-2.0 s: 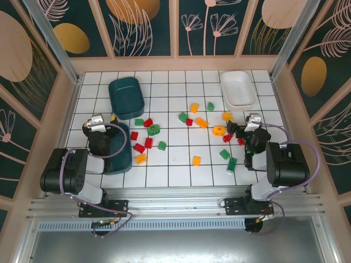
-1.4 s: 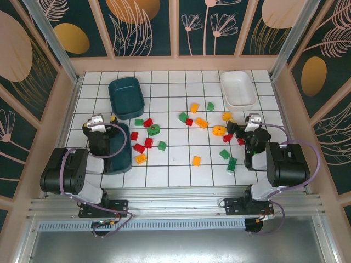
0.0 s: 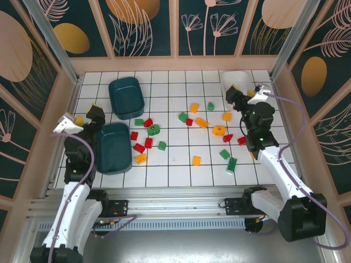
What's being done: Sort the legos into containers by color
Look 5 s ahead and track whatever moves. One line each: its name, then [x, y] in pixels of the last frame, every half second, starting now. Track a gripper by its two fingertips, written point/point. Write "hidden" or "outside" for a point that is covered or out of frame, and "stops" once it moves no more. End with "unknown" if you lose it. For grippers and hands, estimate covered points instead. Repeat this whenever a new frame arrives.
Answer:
teal bin: [114, 148] [114, 148] [113, 149] [118, 138] [130, 117] [141, 104] [151, 97] [161, 89] stops
white bin: [239, 91] [239, 91] [239, 91] [239, 91] [239, 91] [239, 91] [239, 91] [239, 91] [240, 88] [231, 75] [205, 75]
robot's left gripper: [81, 116]/[93, 104] [111, 130]/[121, 122] [121, 143]/[132, 139] [125, 142]/[125, 142] [136, 119]/[136, 119] [178, 79]/[178, 79] [177, 81]/[177, 81] [175, 85]/[175, 85] [168, 85]/[172, 84] [159, 83]/[169, 82] [116, 95]/[124, 90]
robot's right gripper: [233, 86]/[247, 91] [226, 101]/[238, 108] [227, 101]/[239, 108] [228, 101]/[240, 108] [231, 101]/[243, 108] [243, 100]/[254, 108] [251, 84]/[265, 91] [248, 90]/[259, 94] [251, 95]/[253, 96] [247, 86]/[248, 86] [207, 76]/[207, 77]

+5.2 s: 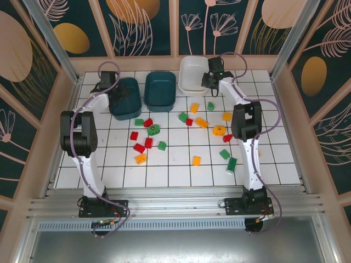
white bin: [194, 76] [195, 84] [191, 89] stops
robot's left gripper: [119, 95]/[125, 92] [126, 97]/[129, 96] [132, 93]/[135, 92] [138, 89]/[141, 88] [138, 87]/[142, 86] [128, 76]/[139, 73] [133, 107]/[144, 101] [132, 126]/[143, 121] [132, 133]/[143, 127] [135, 133]/[147, 126] [136, 137]/[149, 132]
robot's right gripper: [208, 82]/[209, 83] [209, 91]/[210, 91] [205, 94]/[206, 95] [205, 97]/[206, 97] [201, 97]/[206, 98] [204, 86]/[213, 88] [188, 139]/[200, 138] [186, 160]/[199, 161] [195, 161]/[206, 163] [198, 154]/[203, 154] [197, 92]/[201, 93]

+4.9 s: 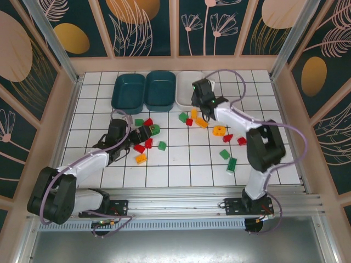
orange lego brick: [141, 159] [141, 159] [141, 159] [141, 159] [141, 159] [141, 159] [141, 159] [145, 155] [155, 142] [171, 123] [188, 105]
robot's left gripper: [136, 135]/[149, 130] [132, 139]/[147, 134] [135, 140]/[149, 136] [131, 151]/[149, 147] [133, 155]/[149, 152] [135, 155]/[147, 153] [136, 156]/[146, 155] [140, 154]/[149, 153] [151, 134]/[159, 134] [175, 101]/[183, 102] [182, 87]/[193, 87]
robot's right gripper: [198, 98]/[203, 99] [189, 86]/[196, 87] [192, 91]/[200, 91] [196, 122]/[205, 122] [193, 119]/[202, 119] [188, 121]/[197, 121] [189, 120]/[198, 120] [193, 121]/[202, 121] [199, 118]/[208, 118] [207, 116]/[216, 117] [209, 115]/[218, 116]

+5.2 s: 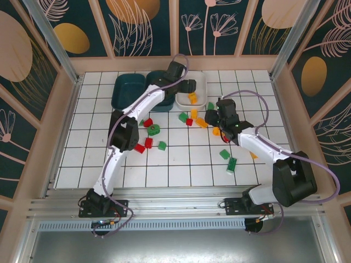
small green lego brick: [162, 146] [162, 146] hidden hidden hidden hidden [156, 99] stops
robot's left gripper: [178, 85]/[192, 86] [160, 120]/[176, 121] [157, 139]/[171, 142] [160, 144]/[169, 146] [163, 144]/[167, 145] [159, 85]/[163, 85] [146, 88]/[163, 87] [141, 141]/[154, 140] [146, 139]/[156, 139] [149, 140]/[154, 140] [142, 106]/[148, 105]
robot's right gripper: [209, 114]/[219, 116] [196, 121]/[206, 121] [201, 125]/[210, 127] [203, 127]/[212, 128] [204, 127]/[213, 128] [201, 124]/[210, 126] [200, 121]/[209, 122] [191, 126]/[200, 126] [192, 128]/[201, 128] [193, 126]/[202, 127] [195, 121]/[204, 122]

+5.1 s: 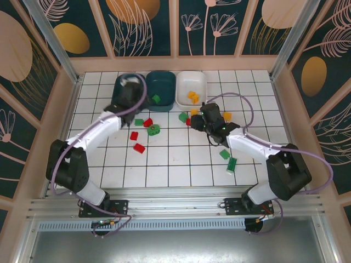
small green lego brick: [156, 99] [156, 99] [156, 99] [156, 99] [156, 99] [153, 95] [152, 92] stops
rounded green lego piece: [154, 130] [154, 130] hidden hidden hidden [160, 102] stops
robot's left gripper: [137, 99]/[143, 98] [122, 93]/[128, 91] [115, 96]/[130, 88] [115, 128]/[128, 118] [117, 136]/[128, 127] [120, 138]/[131, 130] [124, 137]/[135, 129] [145, 138]/[155, 133] [143, 133]/[153, 128] stops
robot's right gripper: [194, 119]/[203, 120] [159, 125]/[171, 121] [146, 129]/[158, 123] [150, 132]/[159, 128] [155, 115]/[166, 112] [152, 91]/[165, 89] [177, 99]/[191, 97] [211, 125]/[229, 126] [212, 130]/[226, 131] [213, 126]/[225, 127] [211, 127]/[222, 128]

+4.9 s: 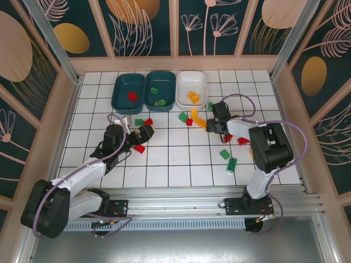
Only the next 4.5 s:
robot's left gripper: [141, 134]/[153, 128] [141, 133]/[153, 127] [133, 133]/[146, 125] [135, 136]/[149, 131] [142, 115]/[155, 113] [150, 120]/[162, 120] [152, 124]/[166, 124] [150, 125]/[164, 127] [153, 128]/[166, 129] [149, 126]/[161, 127]
robot's right gripper: [211, 127]/[223, 128] [212, 124]/[223, 125] [196, 96]/[207, 97] [188, 91]/[201, 92] [190, 108]/[204, 108] [198, 115]/[212, 115] [200, 116]/[213, 117] [203, 118]/[217, 119] stops

